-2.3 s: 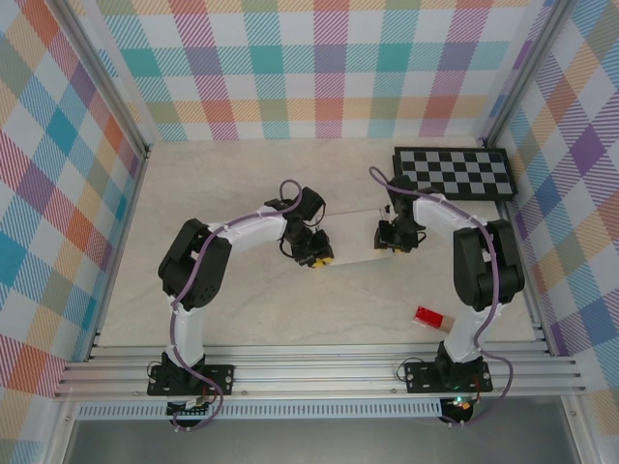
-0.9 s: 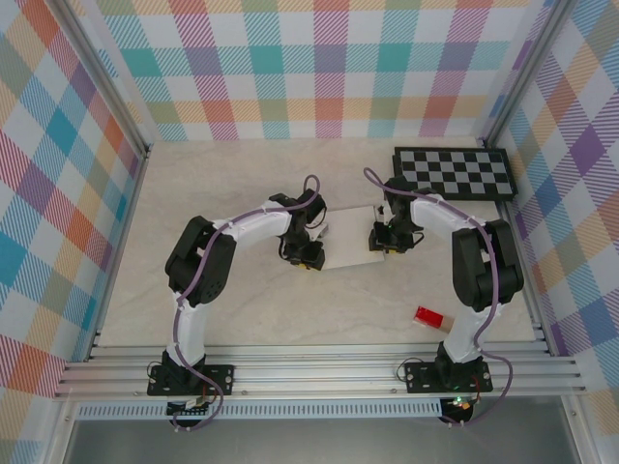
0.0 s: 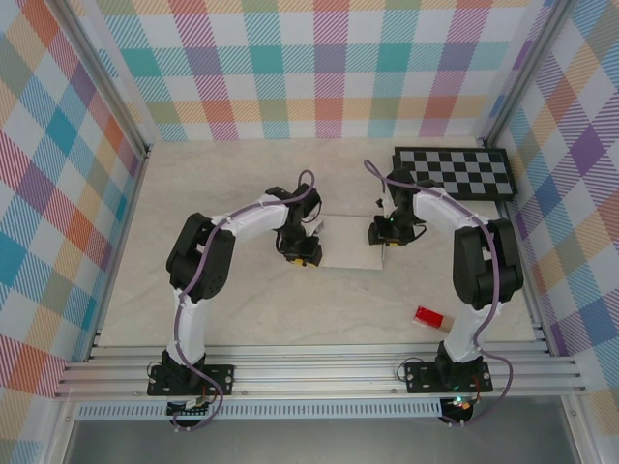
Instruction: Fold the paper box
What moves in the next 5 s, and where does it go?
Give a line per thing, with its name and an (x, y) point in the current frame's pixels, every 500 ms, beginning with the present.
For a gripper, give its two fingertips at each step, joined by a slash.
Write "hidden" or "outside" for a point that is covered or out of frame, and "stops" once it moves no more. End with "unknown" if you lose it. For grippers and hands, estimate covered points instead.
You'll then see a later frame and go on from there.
robot's left gripper: (305, 264)/(314, 266) (306, 259)/(316, 260) (305, 252)/(315, 252) (310, 231)/(321, 230) stops
robot's right gripper: (373, 244)/(386, 244) (375, 239)/(388, 237) (360, 230)/(366, 211) (359, 264)/(359, 242) (354, 266)/(352, 245) (352, 264)/(350, 243) (356, 259)/(354, 238) (353, 263)/(351, 242) (351, 268)/(349, 247) (352, 268)/(349, 247) (351, 253)/(350, 241)

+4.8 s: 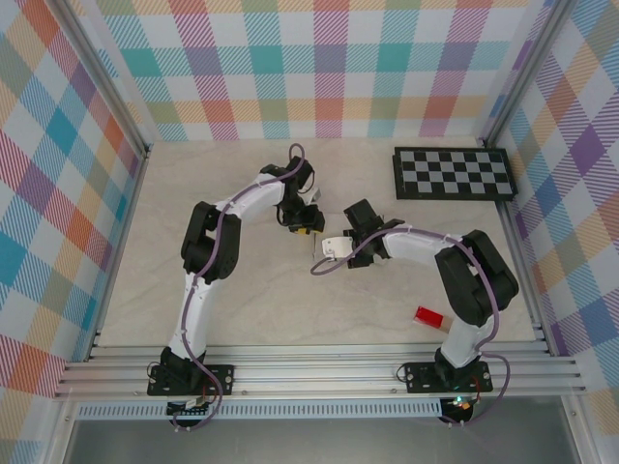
robot's left gripper: (309, 233)/(320, 233) (309, 232)/(320, 232) (309, 233)/(320, 233) (309, 233)/(321, 232) (305, 230)/(320, 227) (320, 241)/(335, 242) (319, 232)/(330, 245) (329, 233)/(329, 253) (329, 238)/(329, 258) stops
robot's right gripper: (351, 259)/(349, 243) (352, 253)/(351, 237) (359, 242)/(362, 221) (392, 227)/(408, 224) (392, 240)/(406, 244) (385, 242)/(395, 245) (383, 233)/(393, 227) (384, 223)/(394, 215) (383, 242)/(395, 245) (382, 243)/(394, 246) (381, 244)/(389, 246)

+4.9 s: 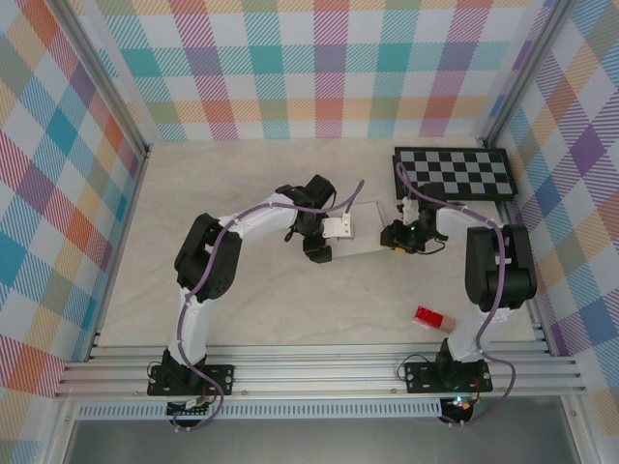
robot's right gripper: (381, 244)/(390, 247) (380, 243)/(388, 245) (381, 240)/(389, 243) (380, 237)/(387, 240) (378, 235)/(386, 239) (378, 234)/(386, 238) (379, 234)/(386, 238) (379, 234)/(386, 238) (380, 233)/(387, 237) stops

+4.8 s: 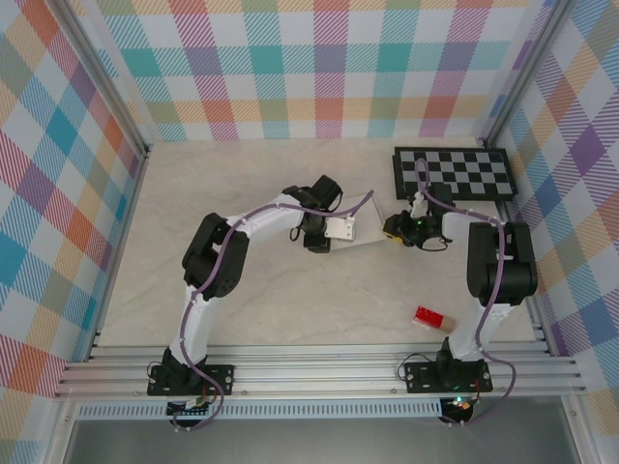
white paper box: (347, 224) (347, 224) (347, 224) (346, 223) (345, 222) (344, 221) (344, 222) (344, 222) (343, 221) (337, 216) (339, 217)
robot's right gripper: (383, 230)/(389, 235) (384, 233)/(387, 236) (385, 235)/(386, 235) (384, 234)/(385, 234) (378, 233)/(380, 236) (391, 203)/(402, 204) (390, 219)/(398, 201) (382, 228)/(382, 207) (382, 236)/(378, 216) (373, 216)/(372, 214) (389, 216)/(390, 200)

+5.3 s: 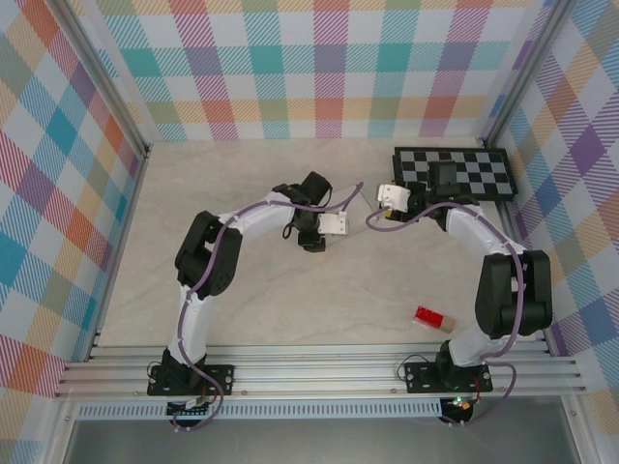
robot's left gripper: (321, 232)/(321, 248) (315, 211)/(323, 229) (297, 235)/(312, 252) (307, 237)/(322, 254) (316, 244)/(322, 252) (315, 243)/(321, 251) (276, 219)/(301, 230) (263, 194)/(294, 197) (238, 203)/(270, 201) (196, 222)/(229, 216) (190, 219)/(223, 214)
robot's right gripper: (385, 209)/(388, 192) (379, 171)/(390, 163) (365, 200)/(377, 201) (359, 204)/(370, 206) (357, 208)/(364, 209) (358, 210)/(367, 211) (375, 196)/(387, 200) (380, 196)/(392, 201) (369, 217)/(380, 223) (397, 205)/(414, 208) (418, 226)/(450, 233)

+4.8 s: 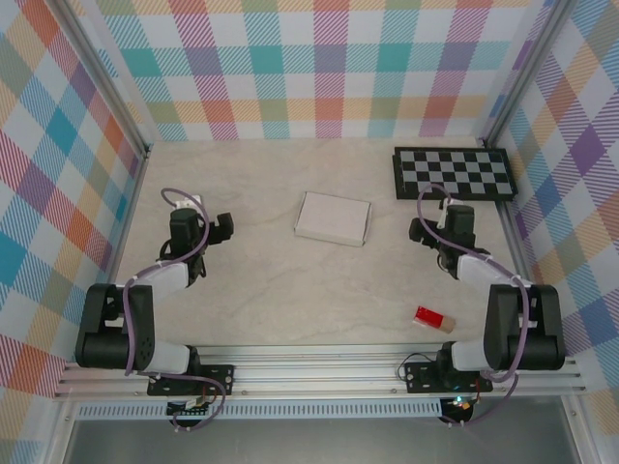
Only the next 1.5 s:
robot's left gripper: (191, 222)/(223, 217) (196, 239)/(227, 235) (200, 234)/(231, 231) (199, 233)/(231, 231)

